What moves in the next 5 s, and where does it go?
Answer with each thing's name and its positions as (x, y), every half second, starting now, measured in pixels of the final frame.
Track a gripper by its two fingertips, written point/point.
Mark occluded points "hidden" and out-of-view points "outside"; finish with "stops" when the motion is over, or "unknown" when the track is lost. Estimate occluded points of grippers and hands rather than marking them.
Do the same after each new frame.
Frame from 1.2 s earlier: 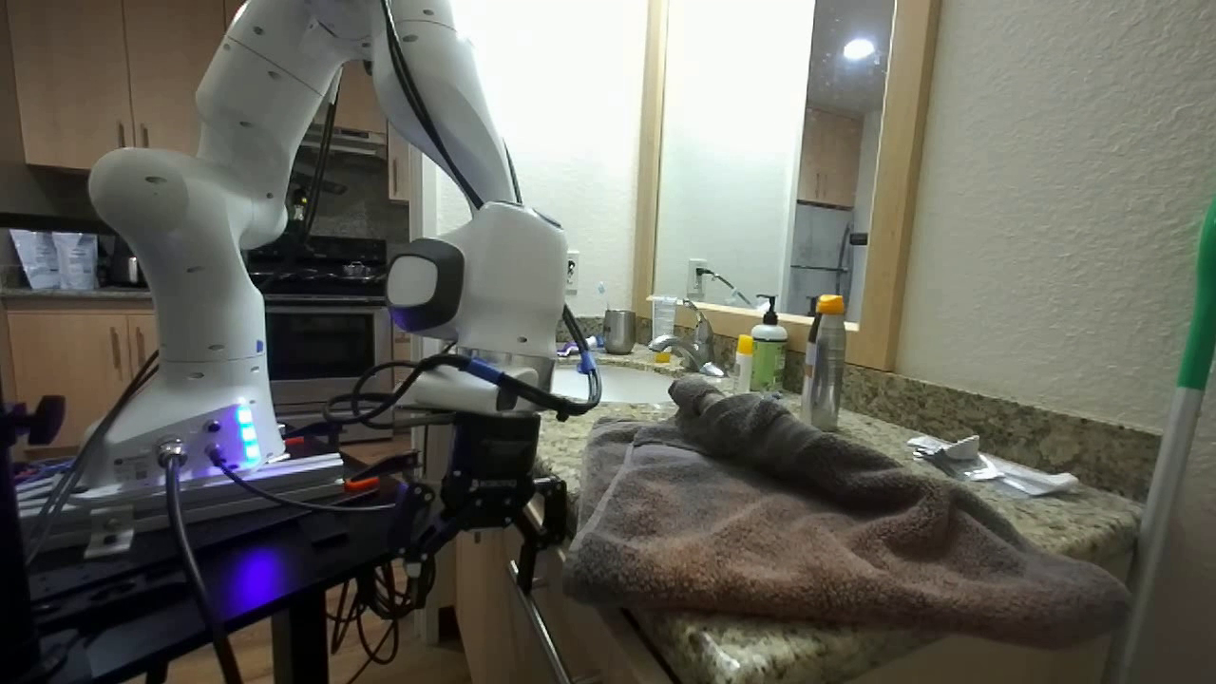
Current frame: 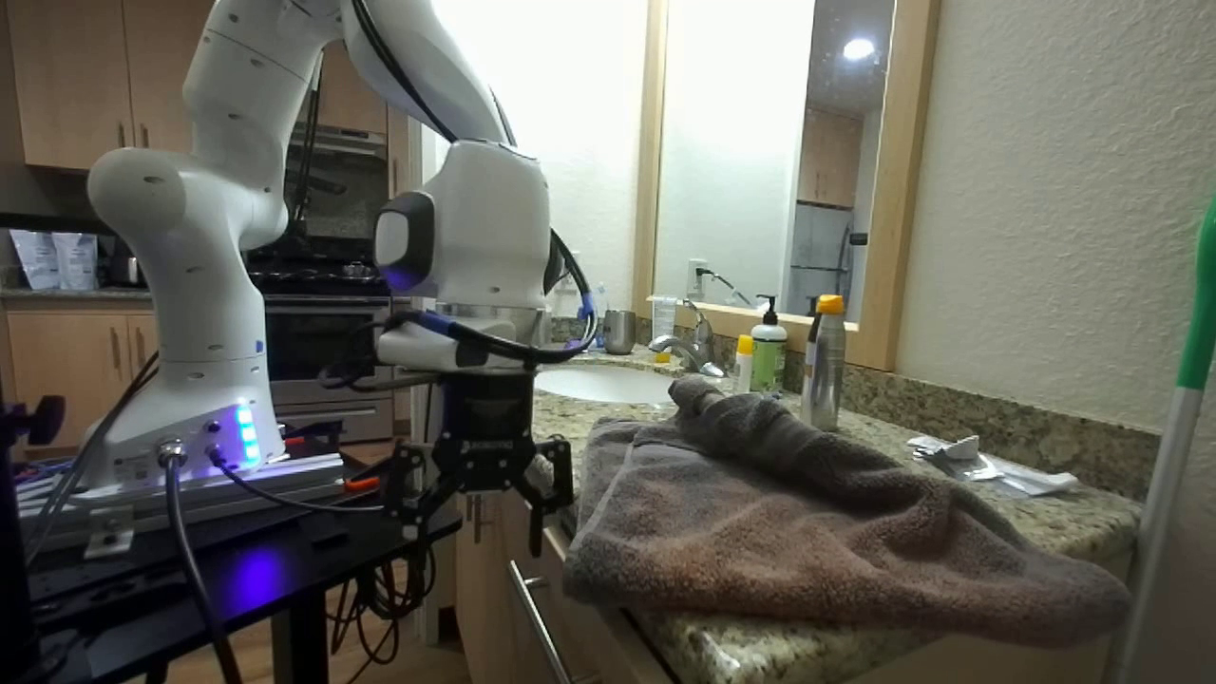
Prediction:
gripper: (425, 570)/(528, 557) (437, 552)/(539, 539) (451, 557)/(546, 546) (400, 592)/(507, 588) (430, 580)/(528, 573) (429, 580)/(525, 573) (430, 589)/(530, 577) (431, 592)/(531, 581) (430, 595)/(529, 585) stops

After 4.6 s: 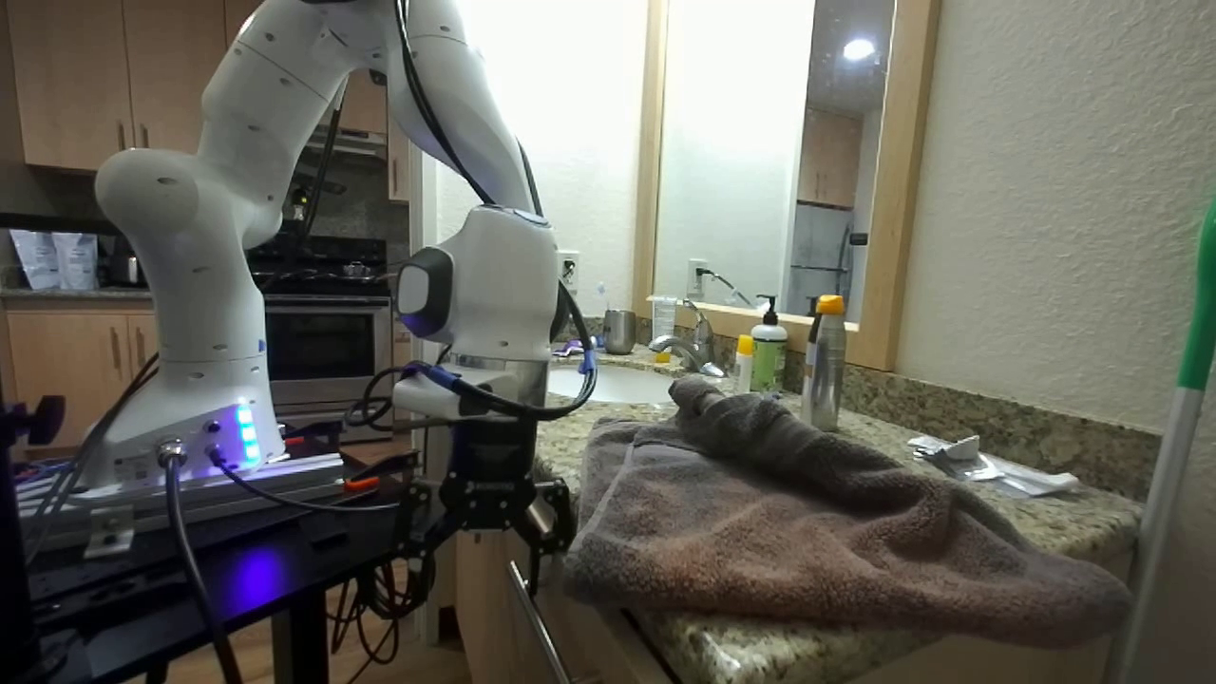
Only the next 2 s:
wooden drawer with metal handle: (578, 629) (578, 629) (564, 626) (550, 622) (542, 621)
gripper: (428, 599)/(526, 593) (428, 598)/(525, 591) (377, 636)/(484, 613) (337, 661)/(452, 631) outside

